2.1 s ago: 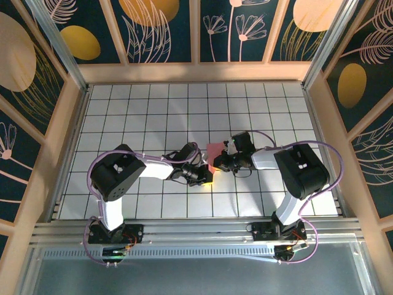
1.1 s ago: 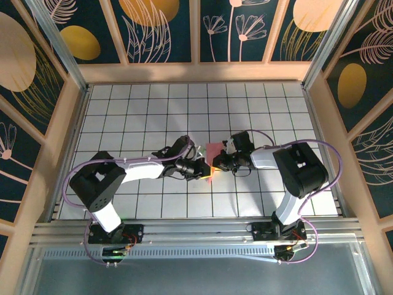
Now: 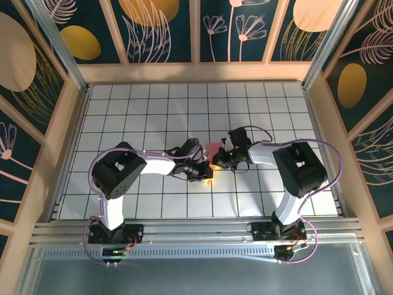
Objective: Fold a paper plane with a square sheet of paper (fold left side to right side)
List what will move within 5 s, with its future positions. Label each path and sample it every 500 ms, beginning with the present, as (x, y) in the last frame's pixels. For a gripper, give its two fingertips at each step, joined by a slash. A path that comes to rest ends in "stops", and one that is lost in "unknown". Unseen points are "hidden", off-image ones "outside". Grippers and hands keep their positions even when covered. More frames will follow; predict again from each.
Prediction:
robot's left gripper: (212, 177)/(212, 177) (212, 178)/(212, 178) (213, 173)/(213, 173) (217, 169)/(217, 169) (216, 171)/(216, 171) (215, 178)/(215, 178) (213, 186)/(213, 186) (210, 177)/(210, 177) (177, 145)/(181, 143) (165, 147)/(171, 144) (166, 148)/(172, 145)
robot's right gripper: (212, 164)/(212, 164) (213, 156)/(214, 156) (213, 157)/(213, 157) (213, 157)/(213, 157) (213, 157)/(213, 157) (213, 158)/(213, 158) (213, 158)/(213, 158) (213, 155)/(214, 155) (209, 140)/(218, 141) (208, 155)/(218, 155) (212, 155)/(216, 155)

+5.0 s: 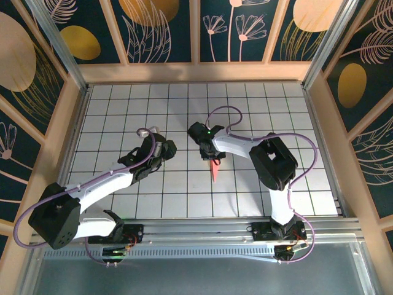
red paper plane: (214, 158) (214, 149) (201, 140) (194, 150) (195, 151) (195, 152) (196, 152) stops
robot's left gripper: (166, 148)/(172, 145) (159, 141)/(168, 136) (159, 143)/(166, 136) (163, 148)/(169, 142) (177, 149)/(182, 144) (187, 152)/(190, 149) (189, 148)/(189, 147) stops
robot's right gripper: (213, 155)/(216, 155) (219, 144)/(219, 144) (208, 137)/(208, 137) (200, 148)/(200, 148) (201, 149)/(201, 149) (201, 149)/(201, 149) (204, 148)/(208, 149) (198, 155)/(204, 156) (195, 160)/(202, 160) stops

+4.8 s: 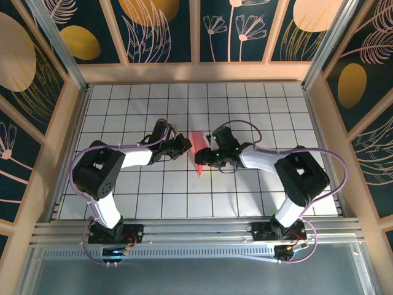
red paper plane: (198, 150) (198, 150) (198, 150) (198, 151) (198, 151) (198, 151) (198, 152) (200, 148) (212, 127) (218, 120) (218, 124)
robot's left gripper: (191, 146)/(191, 146) (191, 147)/(191, 147) (191, 147)/(191, 147) (191, 147)/(191, 147) (191, 147)/(191, 147) (191, 147)/(191, 147) (191, 147)/(191, 147) (187, 146)/(192, 142) (161, 131)/(170, 126) (153, 144)/(164, 138) (153, 145)/(164, 140)
robot's right gripper: (196, 161)/(204, 162) (195, 160)/(203, 161) (196, 161)/(204, 162) (196, 161)/(204, 163) (196, 160)/(202, 161) (199, 160)/(202, 161) (196, 162)/(200, 162) (198, 160)/(199, 160) (216, 129)/(217, 129) (219, 129)/(219, 129) (219, 132)/(219, 132)

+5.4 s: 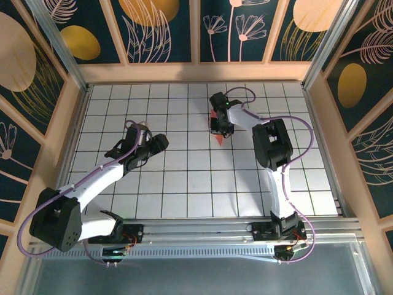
robot's left gripper: (153, 146)/(164, 140) (153, 146)/(164, 140) (154, 146)/(165, 141) (154, 147)/(166, 141) (155, 145)/(166, 139) (151, 142)/(165, 135) (115, 130)/(134, 118) (95, 136)/(115, 125) (95, 138)/(116, 129) (99, 136)/(120, 128) (99, 138)/(120, 131)
robot's right gripper: (218, 134)/(219, 134) (215, 134)/(220, 134) (215, 134)/(219, 134) (214, 133)/(219, 134) (214, 131)/(221, 132) (229, 123)/(240, 125) (266, 128)/(283, 135) (275, 136)/(294, 144) (271, 133)/(290, 138) (265, 134)/(284, 136) (265, 133)/(285, 135)

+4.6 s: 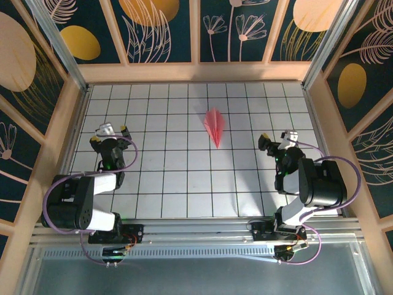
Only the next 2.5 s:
robot's left gripper: (98, 135)/(120, 128) (98, 138)/(120, 131) (98, 144)/(120, 137) (98, 143)/(120, 136) (100, 136)/(122, 130) (100, 137)/(122, 130)

